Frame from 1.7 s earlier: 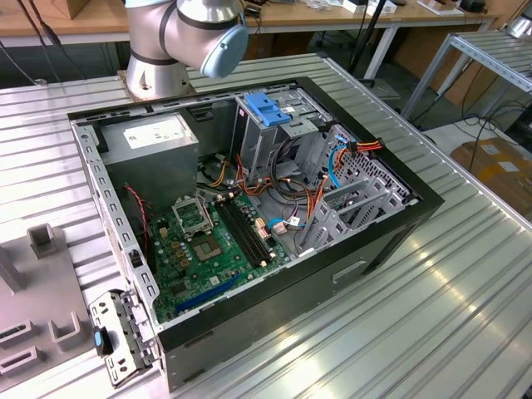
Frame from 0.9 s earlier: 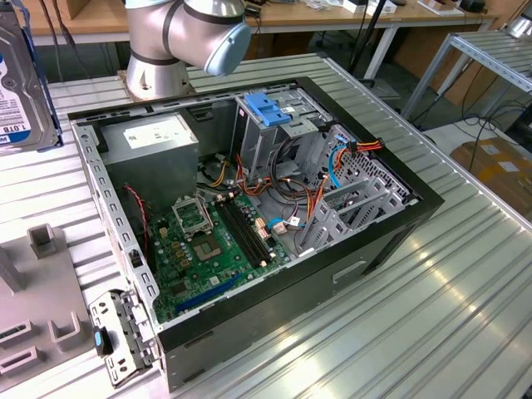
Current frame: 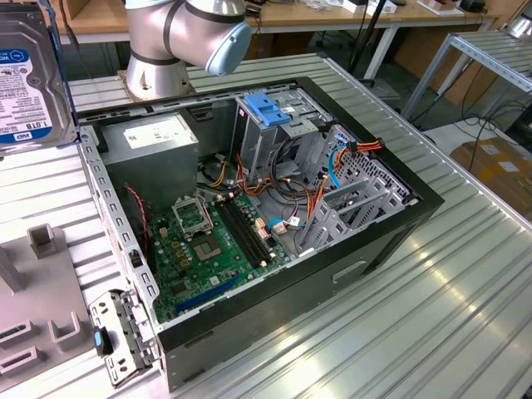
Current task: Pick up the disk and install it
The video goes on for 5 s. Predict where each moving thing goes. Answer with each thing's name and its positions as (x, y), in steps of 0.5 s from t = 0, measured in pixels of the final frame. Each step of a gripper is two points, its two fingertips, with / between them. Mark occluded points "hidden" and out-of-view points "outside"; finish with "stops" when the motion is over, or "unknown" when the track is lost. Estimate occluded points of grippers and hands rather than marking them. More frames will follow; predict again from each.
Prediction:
hard disk in blue caddy: (10, 85) (16, 83) (21, 82) (27, 81) (33, 81) (37, 80) (42, 79) (48, 79) (56, 78) (61, 78) (66, 77)
gripper: outside outside outside outside outside outside outside (4, 53)/(9, 68) (12, 52)/(17, 67) (18, 52)/(23, 67) (24, 51)/(29, 66)

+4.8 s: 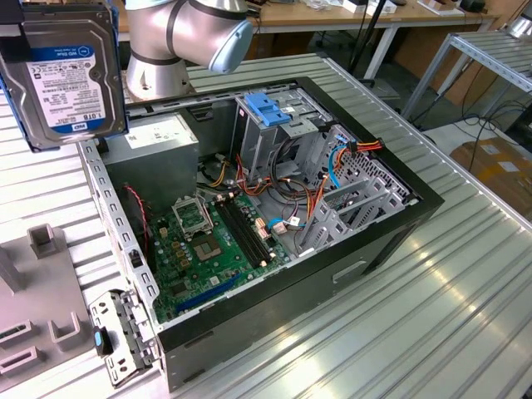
hard disk in blue caddy: (64, 77) (69, 76) (73, 76) (80, 75) (90, 74) (97, 73) (104, 72) (111, 72) (117, 73) (125, 76) (136, 78)
gripper: (22, 51)/(27, 66) (28, 51)/(33, 66) (33, 50)/(38, 65) (42, 50)/(48, 64) (52, 49)/(59, 63) (61, 48)/(68, 62) (69, 48)/(76, 62) (77, 47)/(84, 61) (83, 48)/(90, 62) (89, 54)/(97, 67) (104, 55)/(112, 68)

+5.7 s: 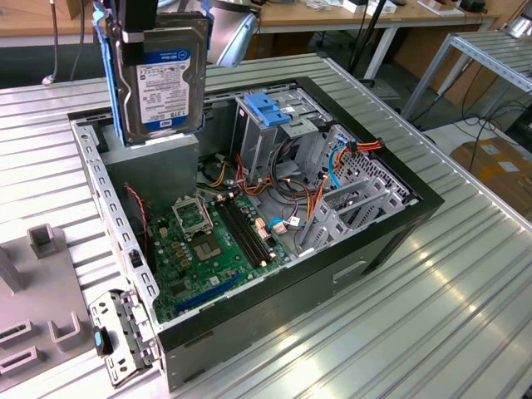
hard disk in blue caddy: (159, 78) (180, 76) (203, 73) (206, 73) (208, 72) (208, 73) (211, 75) (212, 78) (214, 80) (216, 83) (219, 86)
gripper: (130, 53)/(138, 66) (160, 51)/(169, 64) (178, 50)/(189, 62) (182, 49)/(193, 61) (182, 49)/(193, 61) (183, 49)/(193, 61) (185, 52)/(195, 64) (187, 55)/(197, 67) (189, 57)/(199, 69) (190, 59)/(201, 71) (193, 62)/(204, 75)

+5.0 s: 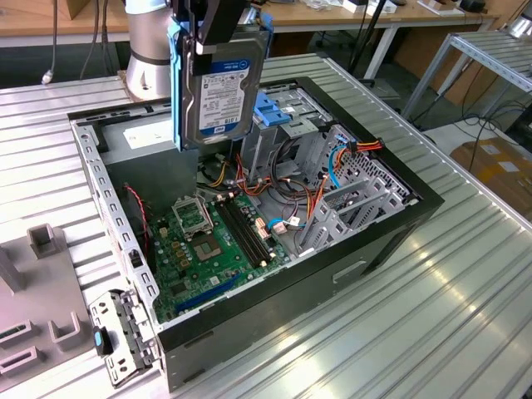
hard disk in blue caddy: (219, 86) (221, 90) (224, 93) (227, 97) (233, 104) (238, 111) (242, 110) (245, 110) (254, 114) (264, 118) (273, 122)
gripper: (193, 62)/(204, 75) (196, 66)/(207, 79) (199, 69)/(210, 82) (202, 73)/(214, 87) (208, 80)/(220, 94) (213, 86)/(225, 101) (213, 86)/(225, 101) (220, 85)/(232, 100) (233, 83)/(246, 97) (245, 82)/(258, 96) (252, 88)/(266, 102)

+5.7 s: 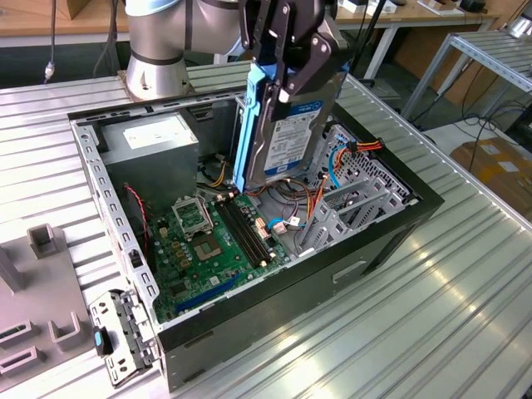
hard disk in blue caddy: (286, 128) (298, 133) (311, 136) (321, 139) (326, 145) (337, 146) (349, 146) (361, 146) (373, 146) (379, 148) (378, 153)
gripper: (267, 104)/(281, 120) (277, 108)/(292, 124) (293, 107)/(308, 122) (302, 115)/(318, 130) (310, 120)/(326, 136) (322, 118)/(338, 133) (338, 115)/(354, 130) (354, 113)/(369, 127) (364, 118)/(380, 132) (370, 120)/(386, 134) (368, 125)/(384, 139)

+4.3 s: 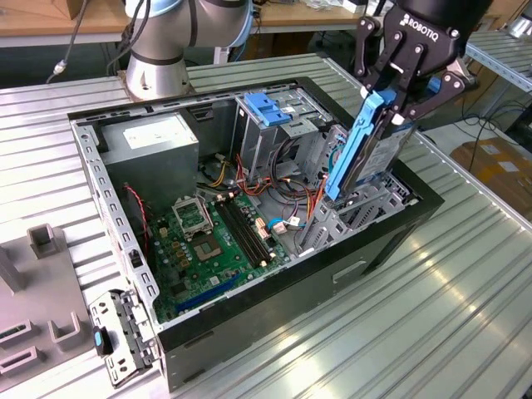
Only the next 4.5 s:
hard disk in blue caddy: (380, 146) (378, 151) (377, 155) (376, 157) (375, 160) (375, 160) (374, 161) (373, 163) (370, 170) (367, 177)
gripper: (368, 120)/(384, 134) (369, 123)/(385, 137) (367, 128)/(382, 142) (366, 130)/(382, 144) (367, 132)/(383, 146) (367, 133)/(382, 147) (366, 134)/(382, 148) (366, 135)/(381, 149) (364, 140)/(378, 153) (359, 148)/(374, 162)

